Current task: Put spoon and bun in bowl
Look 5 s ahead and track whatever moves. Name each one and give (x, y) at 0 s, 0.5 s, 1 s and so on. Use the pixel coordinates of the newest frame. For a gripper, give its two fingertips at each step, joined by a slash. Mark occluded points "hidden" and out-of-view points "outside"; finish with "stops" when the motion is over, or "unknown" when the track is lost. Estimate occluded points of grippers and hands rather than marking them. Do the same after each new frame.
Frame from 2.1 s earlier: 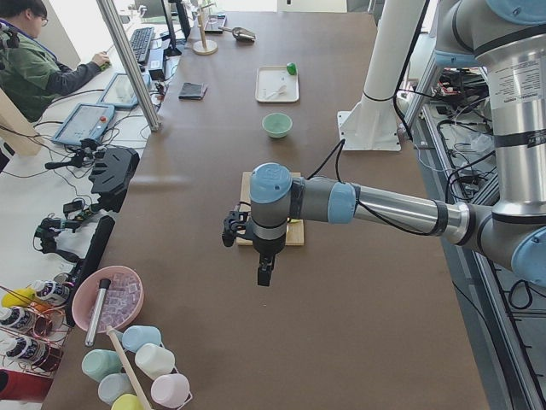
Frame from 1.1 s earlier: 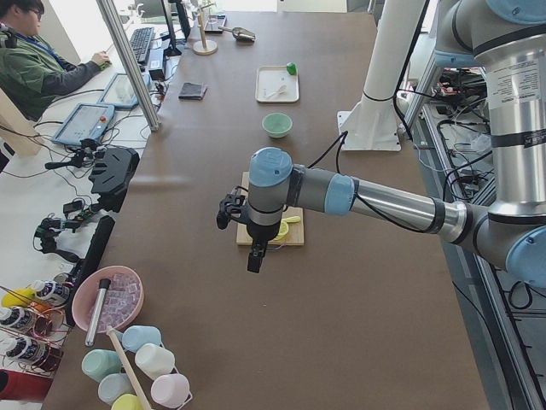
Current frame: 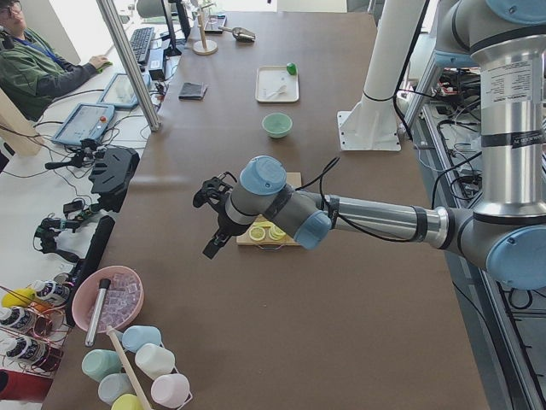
white spoon: (276, 91) (276, 91) (276, 91) (276, 91) (276, 91) (276, 91) (276, 91) (276, 90) (277, 95) (281, 104) (278, 111)
robot's right gripper: (268, 4)/outside (269, 41)/(262, 36) (280, 74)/(269, 67) (279, 87)/(268, 79) (279, 94)/(269, 86) (279, 98)/(270, 91) (277, 97)/(273, 94) (274, 92)/(273, 92) (281, 99)/(281, 98) (284, 108)/(284, 107) (273, 114)/(274, 114)

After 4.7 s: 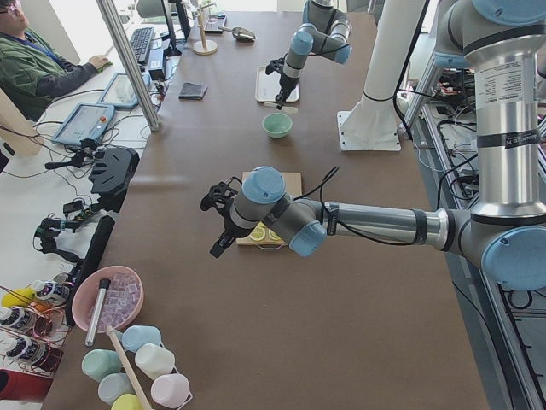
white spoon: (282, 108) (276, 114) (272, 119) (271, 123) stops
white bun: hidden hidden hidden hidden (258, 208) (258, 208) (258, 208) (258, 208) (258, 208) (255, 190) (254, 161)
robot's left gripper: (217, 253)/(236, 231) (218, 254)/(236, 233) (218, 255)/(237, 233) (218, 253)/(237, 232) (226, 230)/(240, 207) (240, 212)/(250, 190) (248, 209)/(257, 191) (250, 210)/(258, 196) (254, 207)/(257, 202) (254, 194)/(255, 194) (251, 161)/(252, 160)
robot's right gripper: (279, 110)/(280, 109) (271, 116)/(272, 115) (271, 119)/(272, 118) (265, 119)/(271, 113) (256, 109)/(263, 98) (251, 82)/(254, 71) (251, 56)/(249, 47) (254, 37)/(250, 30) (255, 33)/(251, 25) (256, 32)/(252, 24) (260, 24)/(255, 17)

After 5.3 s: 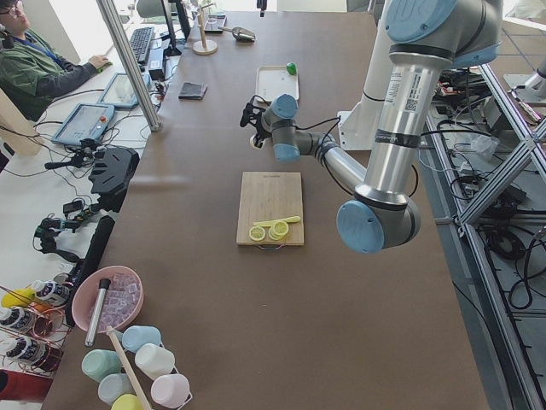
white bun: (256, 141) (267, 126) (275, 117) (277, 121) (279, 125) stops
robot's left gripper: (255, 141)/(256, 140) (270, 115)/(270, 115) (275, 116)/(275, 113) (278, 119)/(282, 104) (257, 140)/(264, 122) (227, 195)/(241, 176) (214, 252)/(234, 230) (236, 314)/(252, 284) (247, 321)/(259, 289) (247, 312)/(258, 280) (248, 308)/(258, 276)
robot's right gripper: (262, 19)/(258, 11) (266, 15)/(262, 7) (270, 14)/(265, 6) (272, 16)/(268, 8) (276, 18)/(273, 10) (277, 20)/(274, 12) stops

